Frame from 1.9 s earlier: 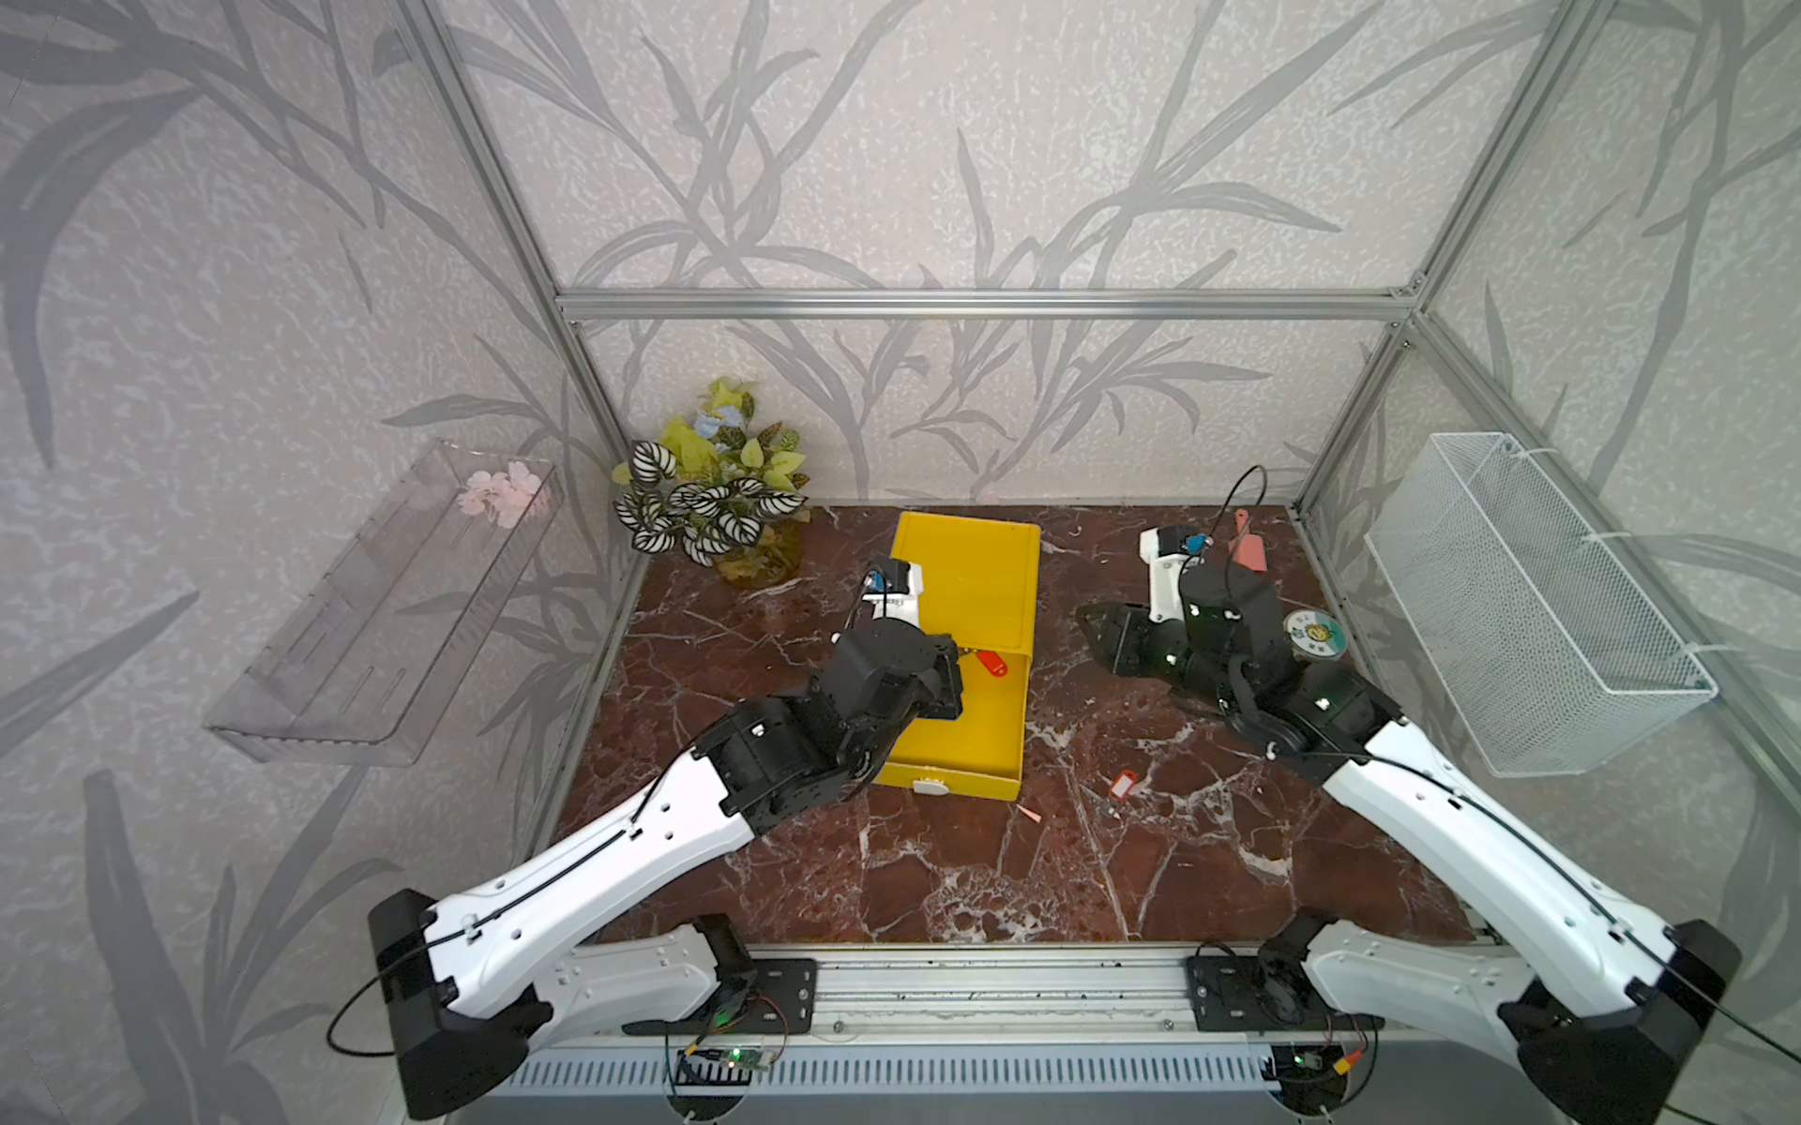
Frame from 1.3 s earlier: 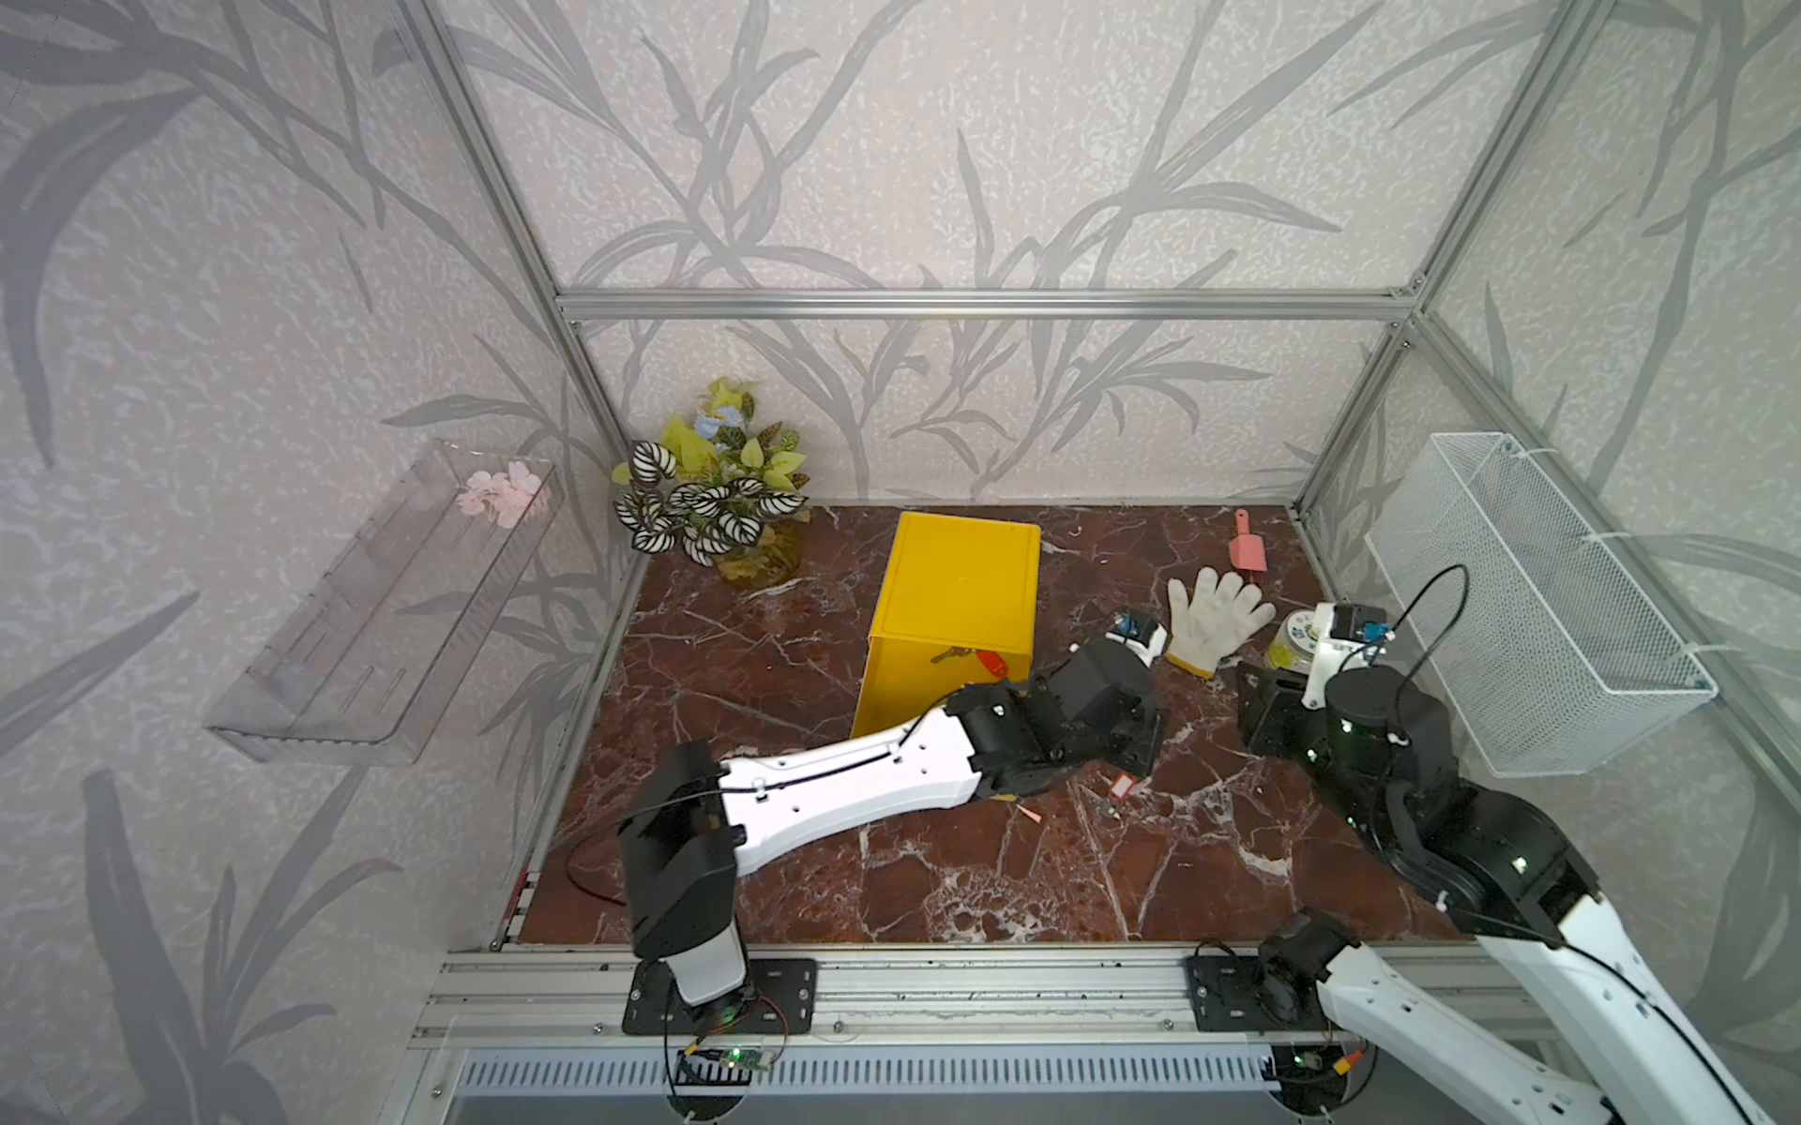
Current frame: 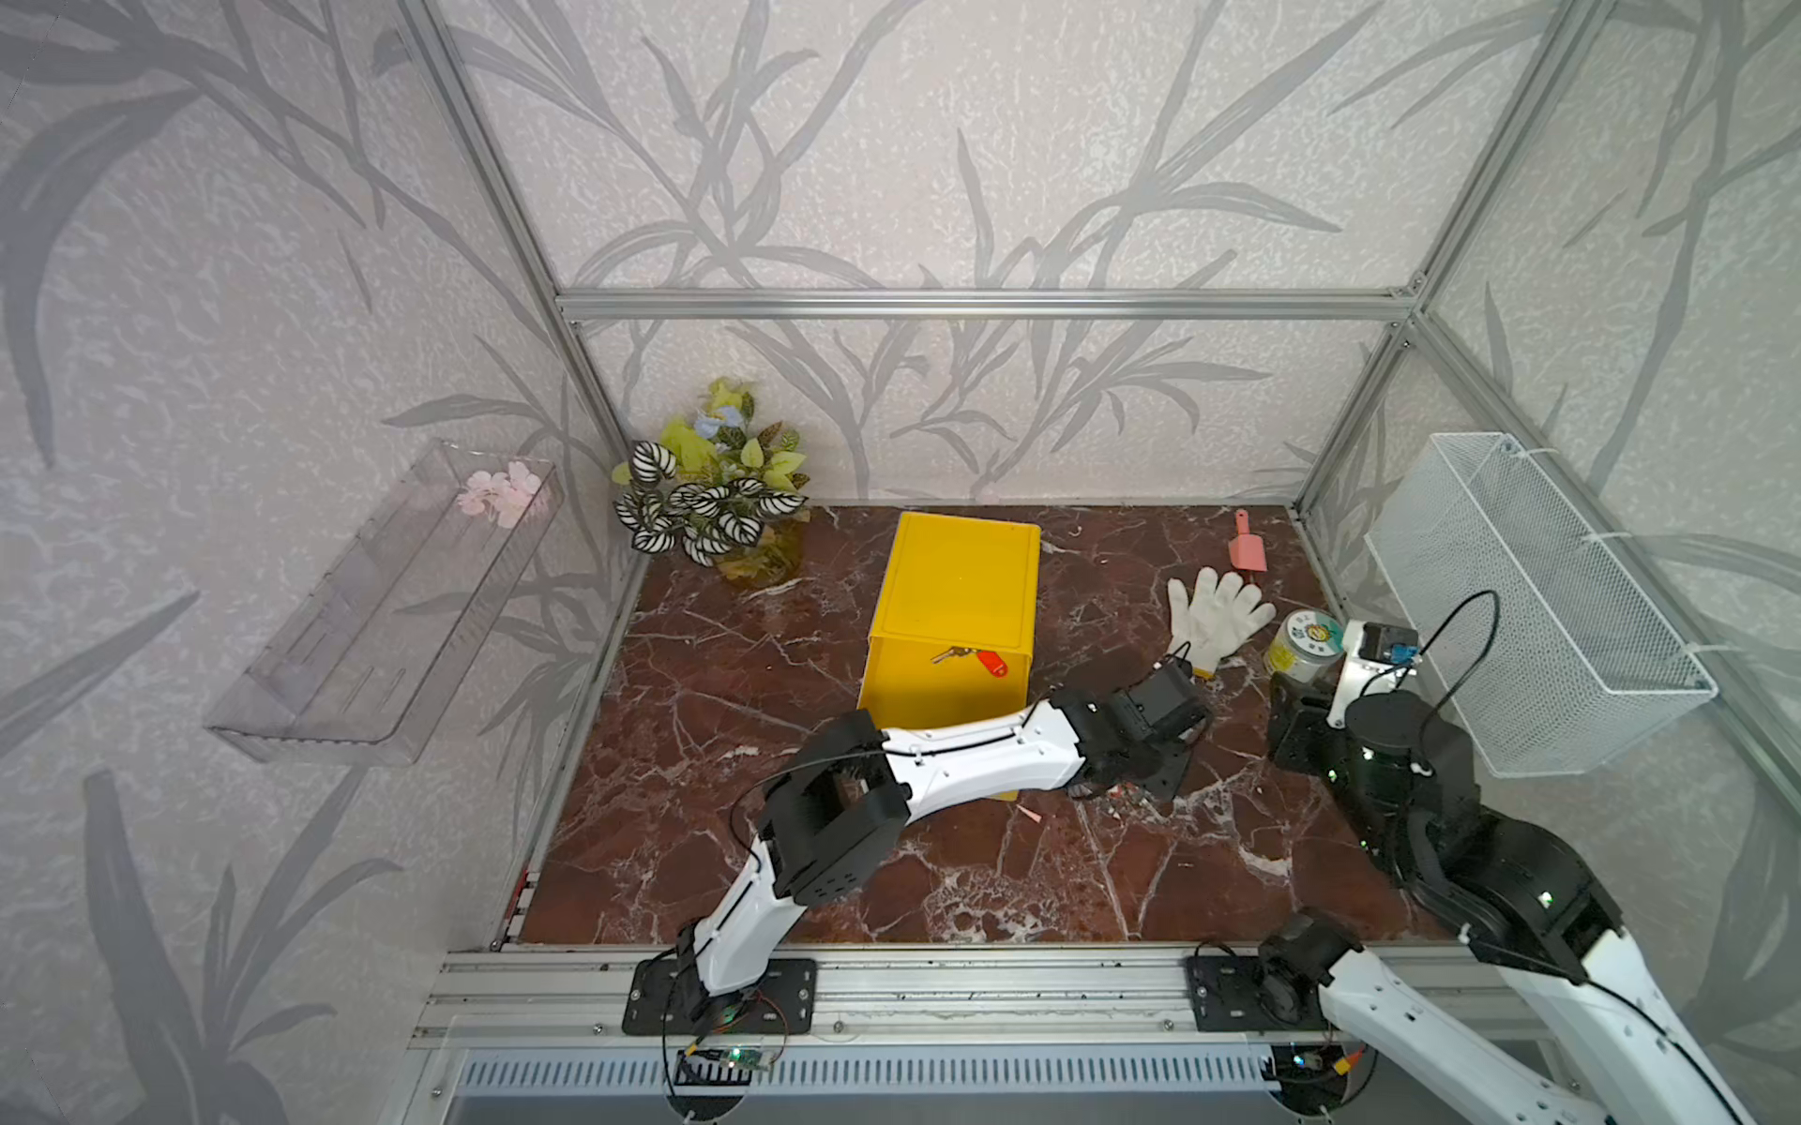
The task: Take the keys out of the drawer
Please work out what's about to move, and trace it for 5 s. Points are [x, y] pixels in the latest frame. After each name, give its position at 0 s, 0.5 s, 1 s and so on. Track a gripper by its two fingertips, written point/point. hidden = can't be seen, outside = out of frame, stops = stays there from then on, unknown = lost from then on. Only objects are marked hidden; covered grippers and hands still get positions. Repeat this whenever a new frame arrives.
robot's left gripper: [1154, 756]/[1177, 768] [1042, 611]/[1055, 615] [826, 575]/[837, 571] [843, 583]/[852, 578] stops
robot's right gripper: [1273, 676]/[1315, 685] [1191, 656]/[1226, 658] [955, 704]/[995, 686] [903, 693]/[951, 672] [930, 672]/[985, 659] [940, 656]/[993, 657] [940, 644]/[989, 647] [941, 639]/[974, 641] [938, 660]/[969, 660] [941, 647]/[976, 645] [943, 645]/[963, 644]

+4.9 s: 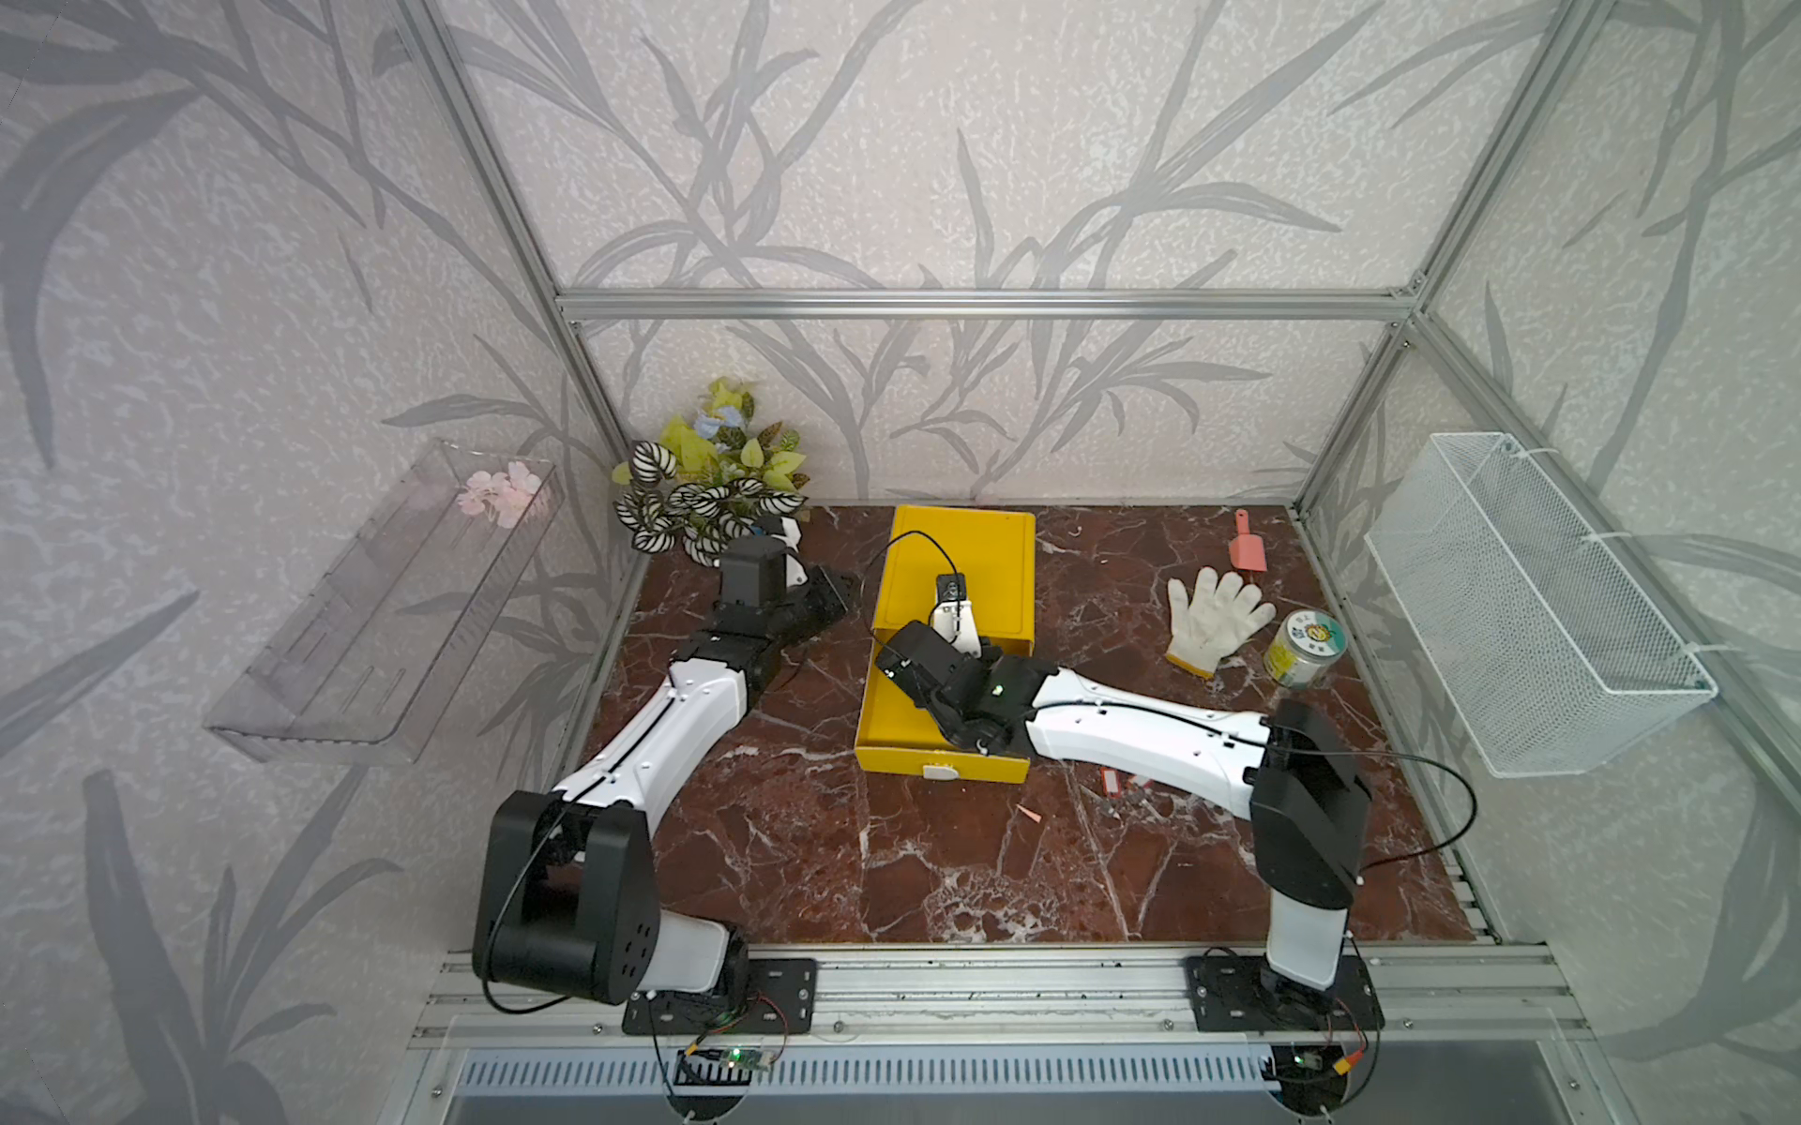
robot's left gripper: [848, 583]/[856, 578] [851, 583]/[858, 578] [850, 583]/[858, 578] [850, 585]/[857, 581] [844, 573]/[853, 569] [920, 640]/[931, 644] [923, 692]/[934, 697] [928, 728]/[937, 734] [944, 825]/[951, 832] [935, 798]/[943, 803] [931, 770]/[940, 774]
robot's right gripper: [939, 645]/[968, 643] [954, 645]/[956, 645] [958, 644]/[961, 644] [963, 642]/[966, 642] [1058, 625]/[1062, 625] [1153, 726]/[1157, 726] [1131, 793]/[1146, 796] [1124, 724]/[1153, 731] [1025, 583]/[1072, 586] [997, 584]/[1051, 584] [1009, 590]/[1040, 593]

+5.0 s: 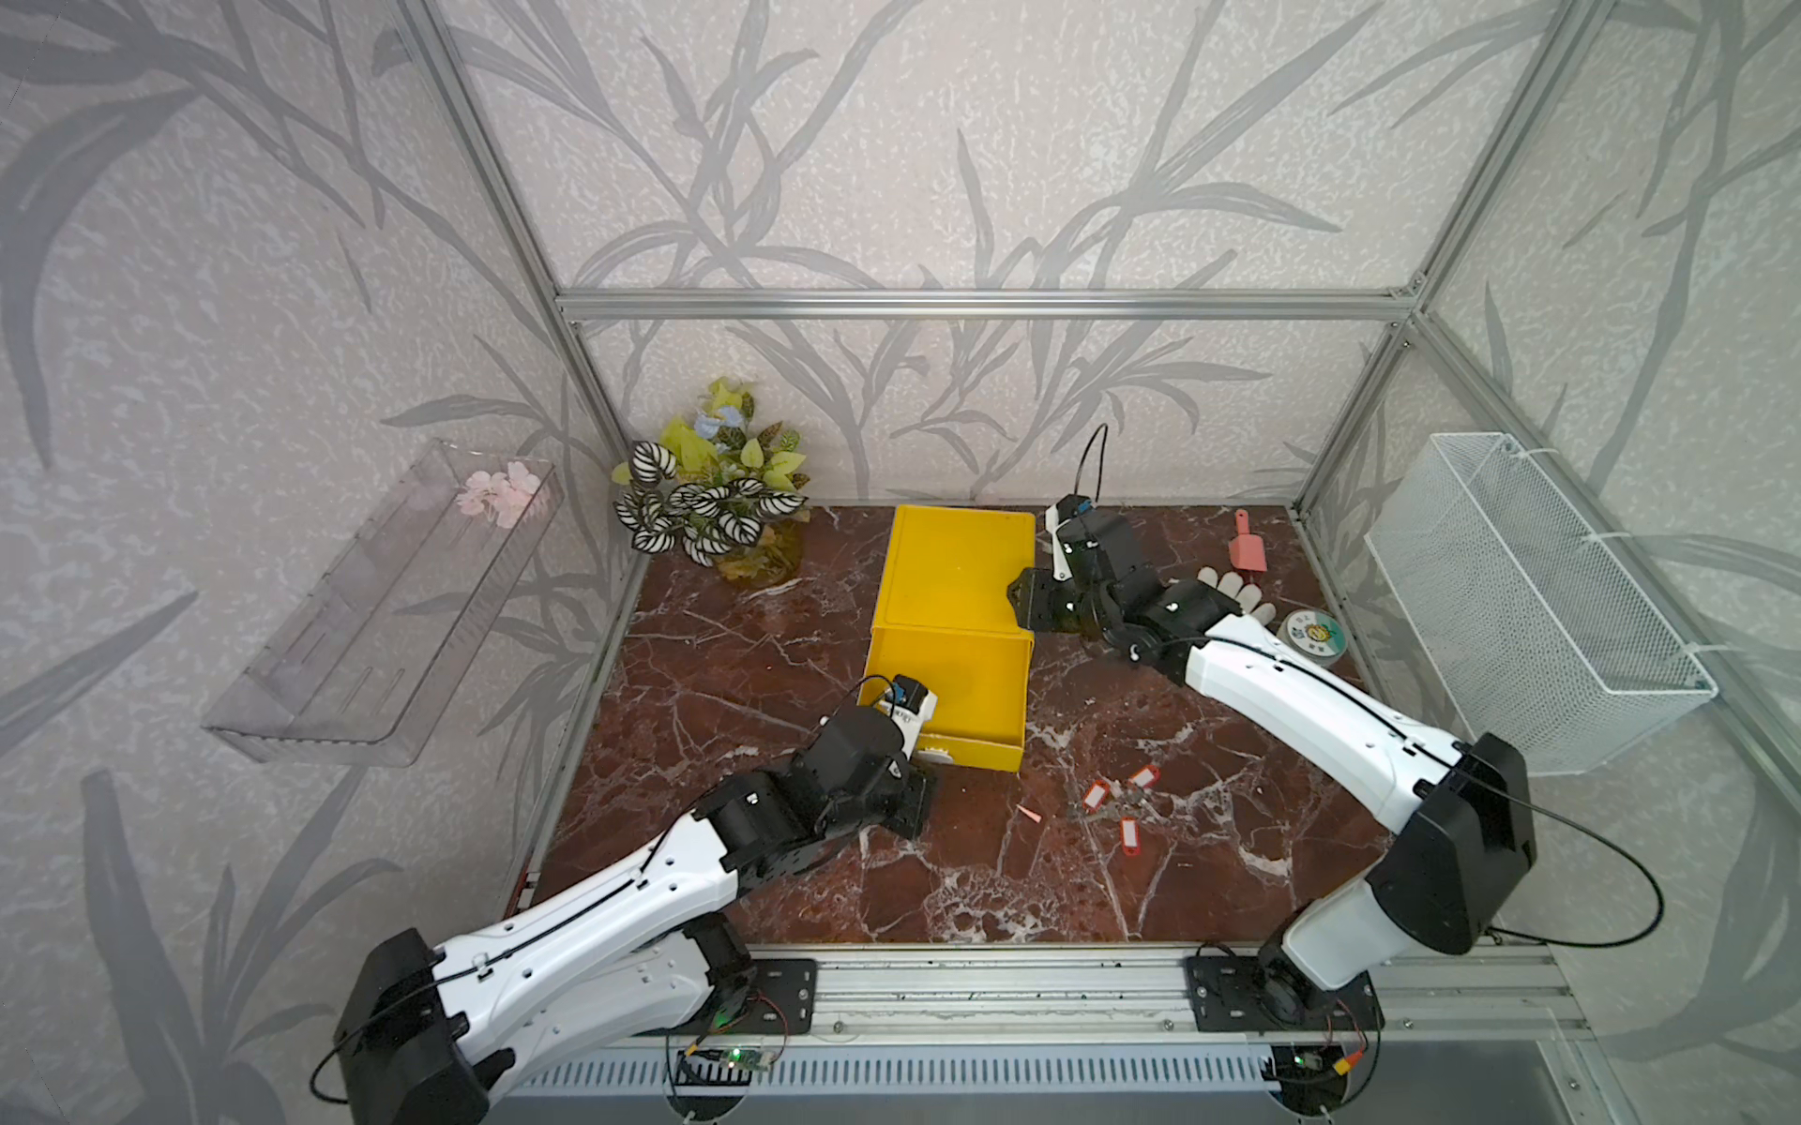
yellow drawer: [943, 686] [951, 636] [960, 610] [960, 599] stops
robot's left gripper: [931, 770]/[940, 774] [943, 731]/[951, 734] [954, 693]/[963, 695] [952, 678]/[962, 680] [947, 668]/[959, 670] [938, 667]/[953, 669] [922, 681]/[939, 682] [936, 666]/[953, 666] [902, 733]/[919, 718] [943, 710]/[948, 696] [950, 691]/[955, 678]

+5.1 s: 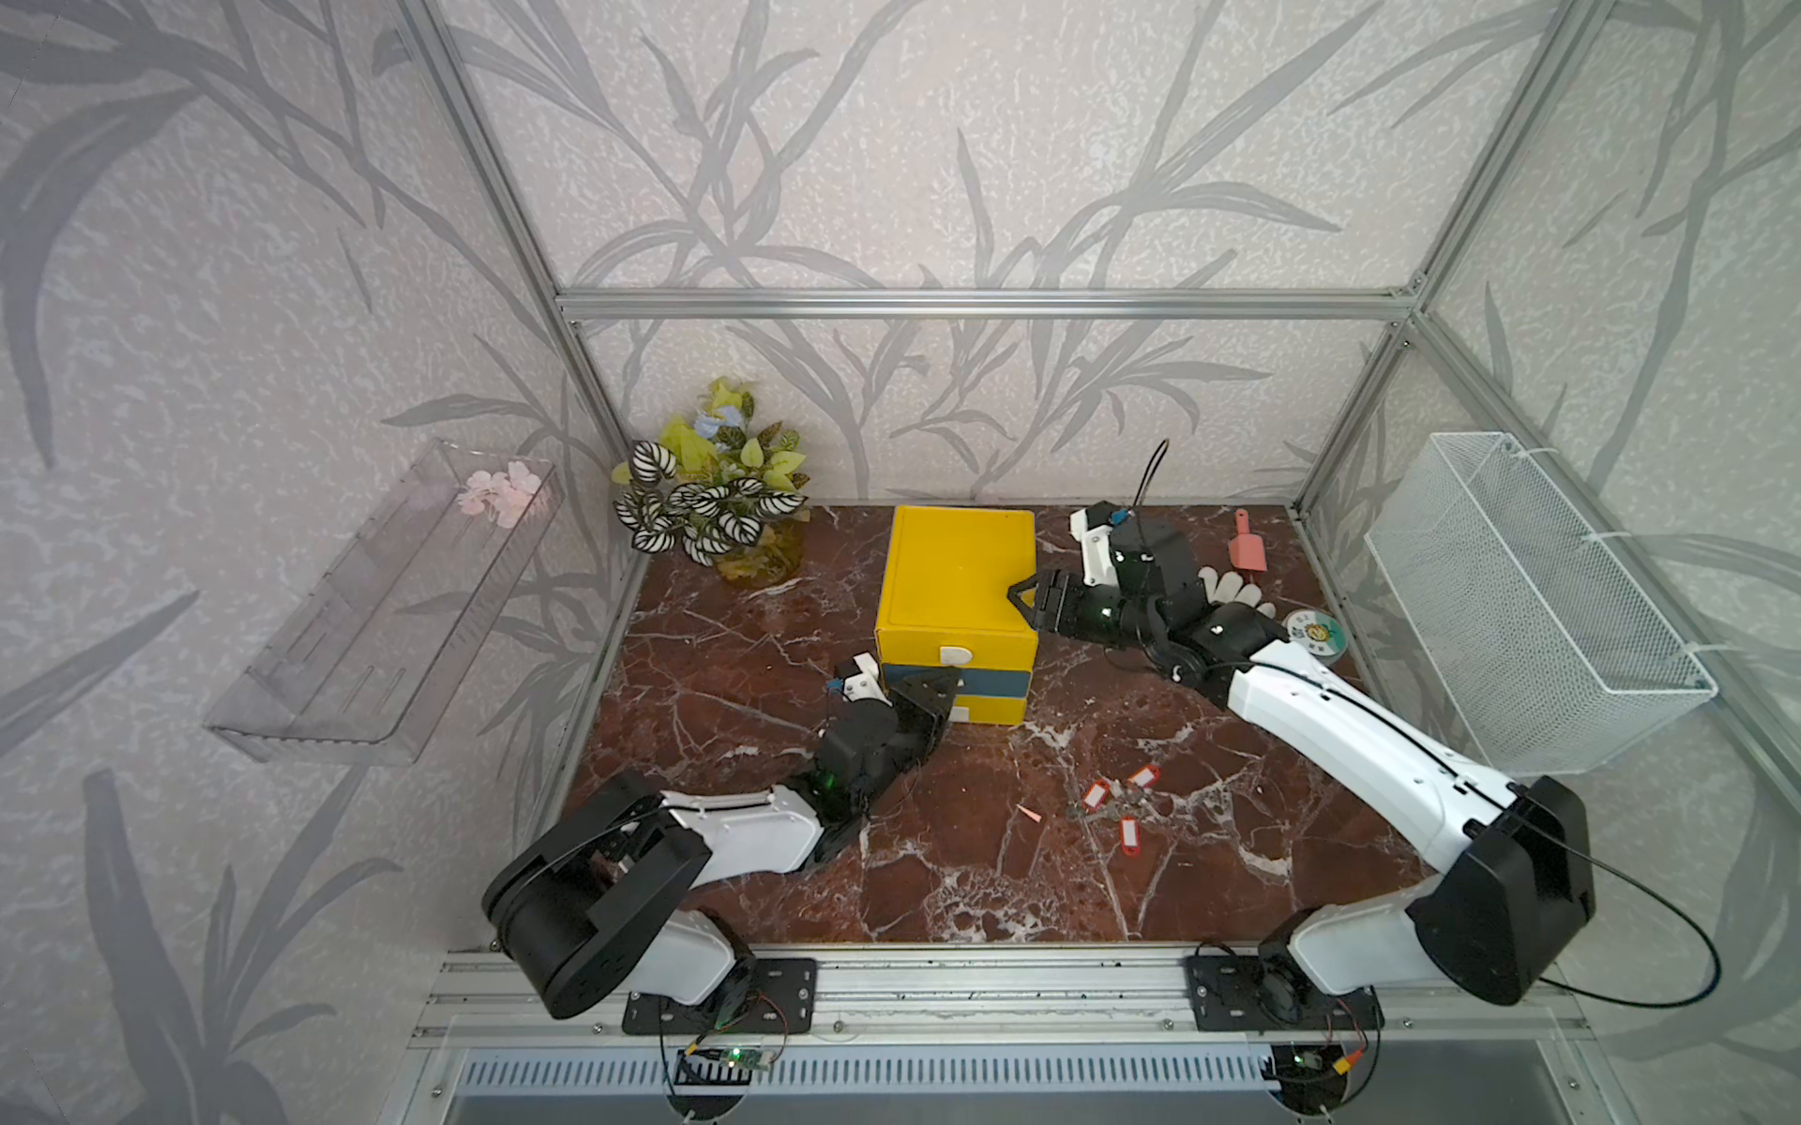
teal drawer: [957, 633] [957, 638] [957, 647] [957, 676] [957, 706] [957, 730] stops
robot's left gripper: [952, 686]/[957, 672] [955, 689]/[957, 684] [952, 700]/[952, 699] [950, 752]/[950, 751] [955, 781]/[955, 781] [955, 806]/[956, 805] [943, 818]/[943, 817] [941, 818]/[944, 815] [933, 816]/[949, 801] [885, 728]/[902, 722] [844, 684]/[856, 676]
robot's right gripper: [1009, 592]/[1044, 601] [1009, 592]/[1044, 601] [1009, 592]/[1045, 602] [1014, 605]/[1054, 615] [1021, 604]/[1062, 615] [1018, 610]/[1059, 618] [1026, 611]/[1068, 619] [1028, 615]/[1070, 622] [1022, 636]/[1067, 630] [996, 702]/[1021, 666] [970, 753]/[980, 715]

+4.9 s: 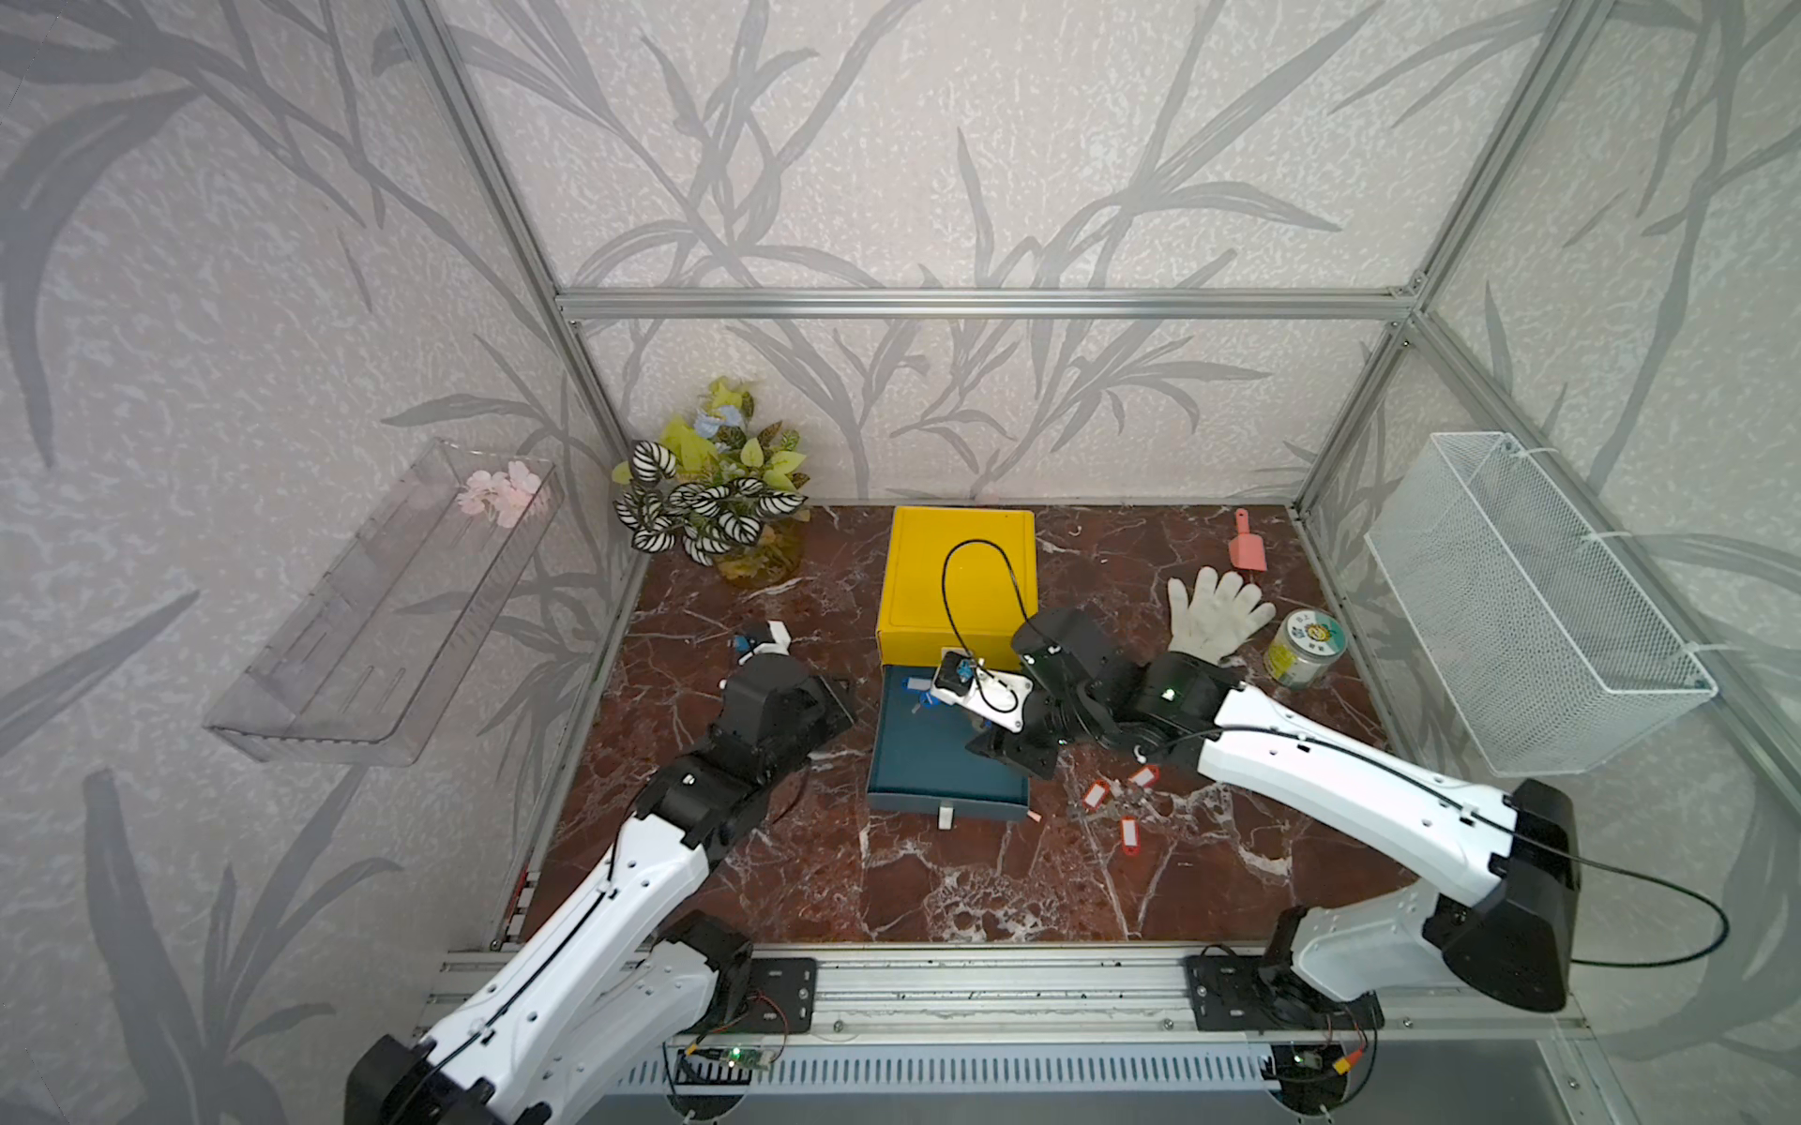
robot's left gripper: [842, 687]/[854, 680] [839, 681]/[850, 671] [836, 679]/[847, 670] [835, 680]/[847, 670] [835, 682]/[846, 672] [832, 681]/[844, 670] [824, 674]/[836, 664] [819, 646]/[831, 638] [885, 643]/[900, 642] [902, 649]/[917, 649] [903, 651]/[919, 650]
robot's right gripper: [970, 749]/[982, 712] [963, 739]/[972, 707] [976, 738]/[982, 709] [982, 732]/[988, 709] [985, 727]/[989, 711] [986, 720]/[987, 716] [979, 707]/[980, 703] [997, 711]/[999, 708] [1081, 734]/[1083, 731] [1078, 716]/[1081, 715] [1077, 717]/[1079, 717]

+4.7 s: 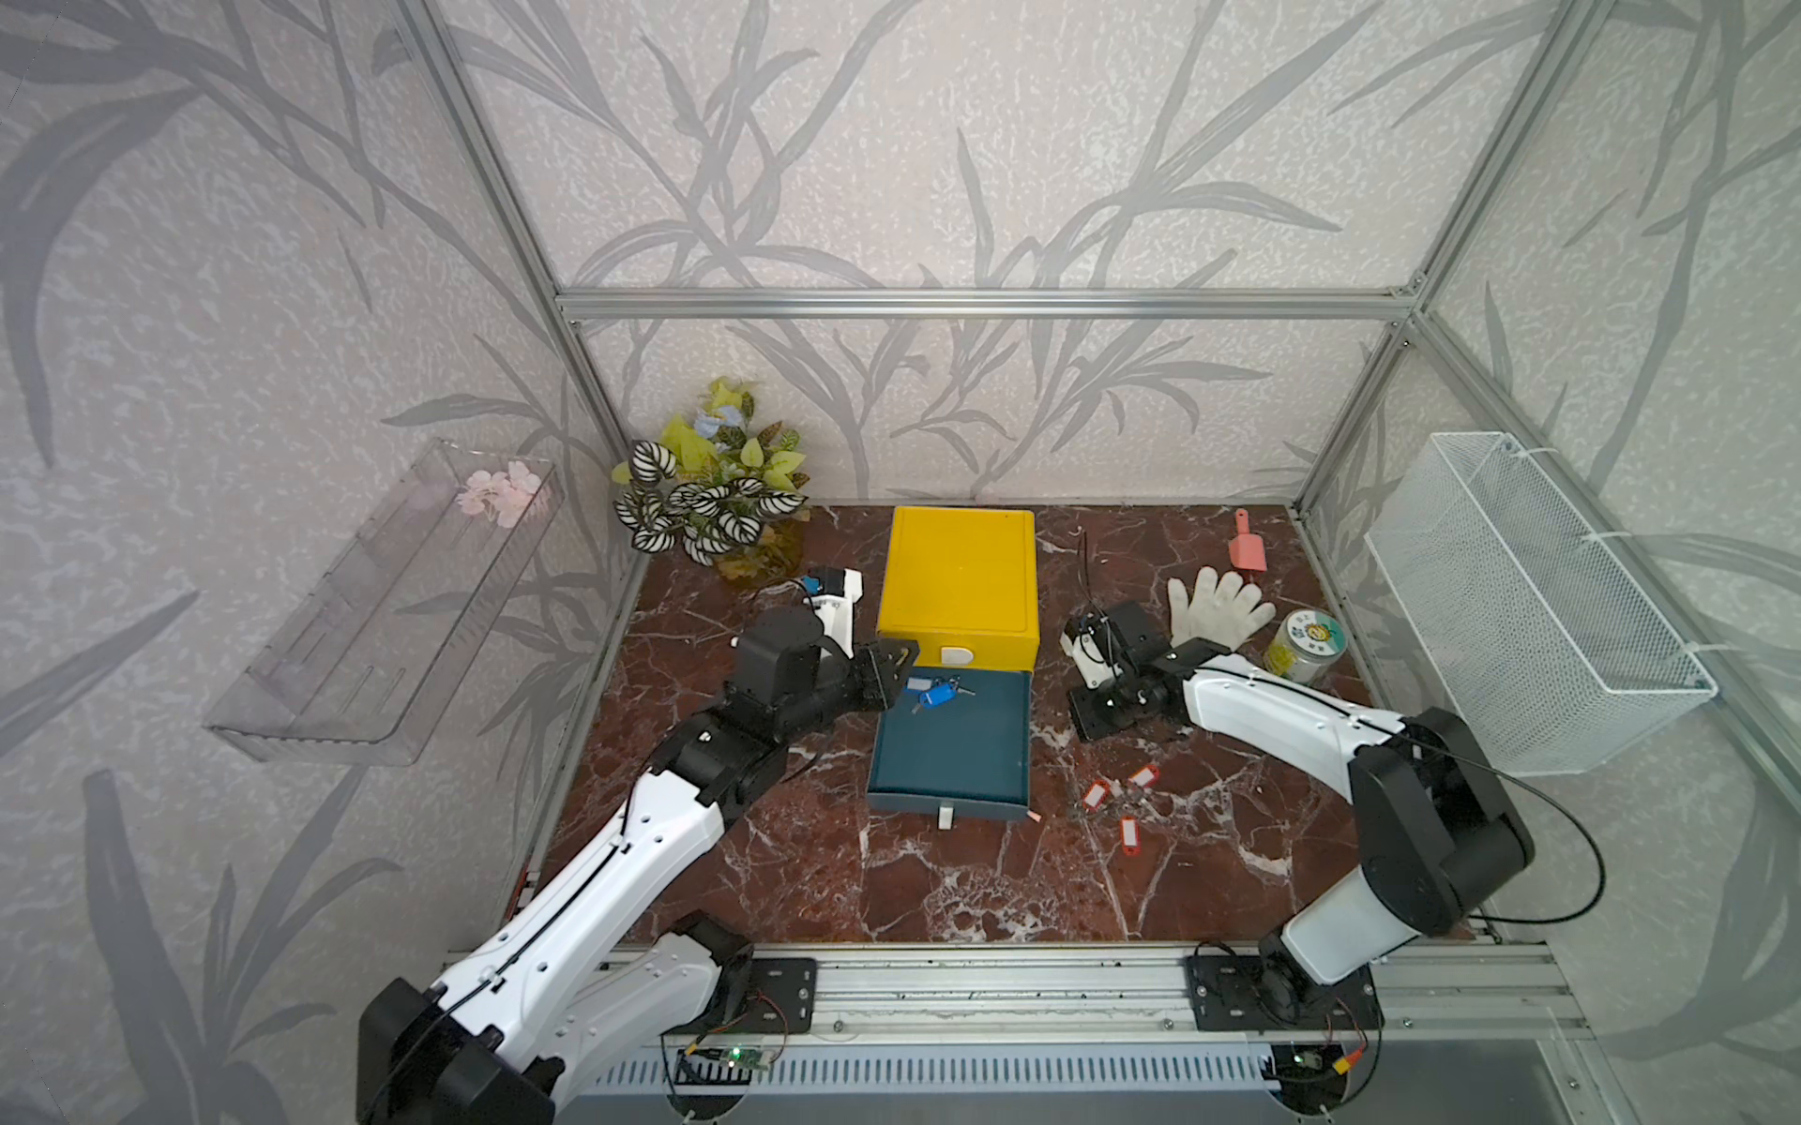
robot's left gripper: [903, 649]/[918, 648] [902, 652]/[920, 651] [882, 647]/[900, 645] [830, 649]/[846, 642] [842, 665]/[856, 658] [842, 673]/[857, 666] [838, 680]/[854, 673] [837, 680]/[853, 674] [837, 681]/[853, 674] [836, 680]/[852, 673] [825, 691]/[842, 684]
robot's right gripper: [1077, 718]/[1080, 717] [1074, 721]/[1086, 717] [1081, 700]/[1104, 695] [1032, 719]/[1055, 707] [946, 745]/[971, 727] [919, 728]/[943, 707] [907, 706]/[931, 688] [920, 710]/[943, 695] [936, 730]/[957, 716] [949, 727]/[969, 709] [953, 785]/[964, 757]

